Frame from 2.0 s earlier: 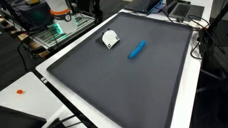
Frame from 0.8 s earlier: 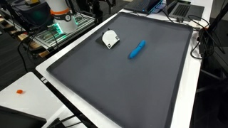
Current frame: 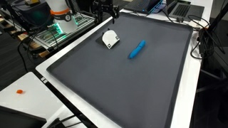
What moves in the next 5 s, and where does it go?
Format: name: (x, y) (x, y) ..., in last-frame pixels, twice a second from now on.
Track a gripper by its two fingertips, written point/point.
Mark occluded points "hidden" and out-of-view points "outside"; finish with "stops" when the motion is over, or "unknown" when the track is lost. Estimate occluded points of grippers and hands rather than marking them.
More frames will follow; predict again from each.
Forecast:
white dough scraper: (110, 39) (110, 39) (110, 39) (110, 39) (110, 39) (110, 39) (111, 38) (111, 38) (112, 37) (119, 29) (131, 22)
gripper: (100, 20)/(113, 23) (105, 25)/(118, 28) (105, 29)/(116, 31) (105, 30)/(116, 33) (105, 32)/(117, 35) (106, 34)/(117, 36) (110, 35)/(114, 36) (113, 36)/(113, 36) (112, 36)/(113, 36) (120, 27)/(121, 27) (132, 18)/(132, 18)

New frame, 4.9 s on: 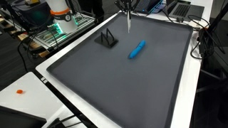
white dough scraper: (129, 22) (139, 22) (143, 27) (144, 28) (145, 30) (145, 33) (145, 35) (145, 37) (146, 38) (145, 40) (144, 40)
gripper: (129, 19)/(130, 19) (137, 19)/(138, 19) (141, 25)/(141, 25) (142, 27)/(142, 27) (141, 28)/(142, 27) (140, 31)/(140, 30) (143, 34)/(143, 33) (144, 36)/(144, 35) (144, 37)/(144, 37) stops

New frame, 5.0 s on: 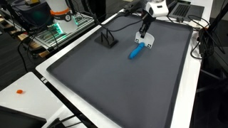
gripper: (142, 38)/(142, 37) (143, 36)/(143, 36) (144, 35)/(144, 34) (145, 34)/(145, 34) (143, 37)/(144, 36) (142, 38)/(142, 37) (140, 39)/(140, 39) (138, 40)/(139, 40) (138, 40)/(138, 40) (139, 39)/(139, 39) (139, 38)/(140, 38)

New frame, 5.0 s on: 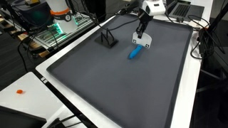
white dough scraper: (142, 40) (143, 38) (143, 39) (141, 41) (139, 44) (138, 45) (138, 45) (138, 45) (139, 44) stops
gripper: (139, 38)/(140, 38) (142, 36)/(142, 35) (140, 37)/(141, 37) (138, 40)/(138, 39) (136, 42)/(136, 41) (135, 43)/(135, 43) (135, 43)/(135, 42) (135, 42)/(135, 42) (136, 42)/(136, 41) stops

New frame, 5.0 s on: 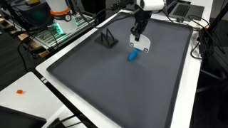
white dough scraper: (140, 43) (137, 46) (135, 48) (134, 49) (133, 50) (133, 47) (133, 42) (133, 36) (129, 27) (121, 30) (116, 32)
gripper: (137, 41)/(137, 40) (134, 44)/(135, 43) (132, 46)/(132, 46) (131, 47)/(131, 47) (131, 47)/(131, 47) (130, 46)/(130, 46) (129, 43)/(130, 43) (131, 34)/(131, 33) (127, 23)/(128, 23) (122, 26)/(122, 26) (116, 30)/(117, 30)

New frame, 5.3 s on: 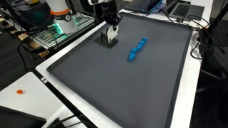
white dough scraper: (113, 33) (112, 35) (112, 36) (112, 37) (112, 37) (112, 38) (113, 38) (113, 38) (112, 38) (111, 37) (110, 37)
gripper: (114, 30)/(115, 30) (114, 31)/(114, 32) (114, 32)/(115, 33) (114, 34)/(114, 34) (114, 34)/(114, 34) (114, 35)/(114, 35) (114, 35)/(115, 35) (114, 35)/(115, 35) (114, 35)/(115, 35) (111, 34)/(117, 36) (106, 31)/(118, 33)

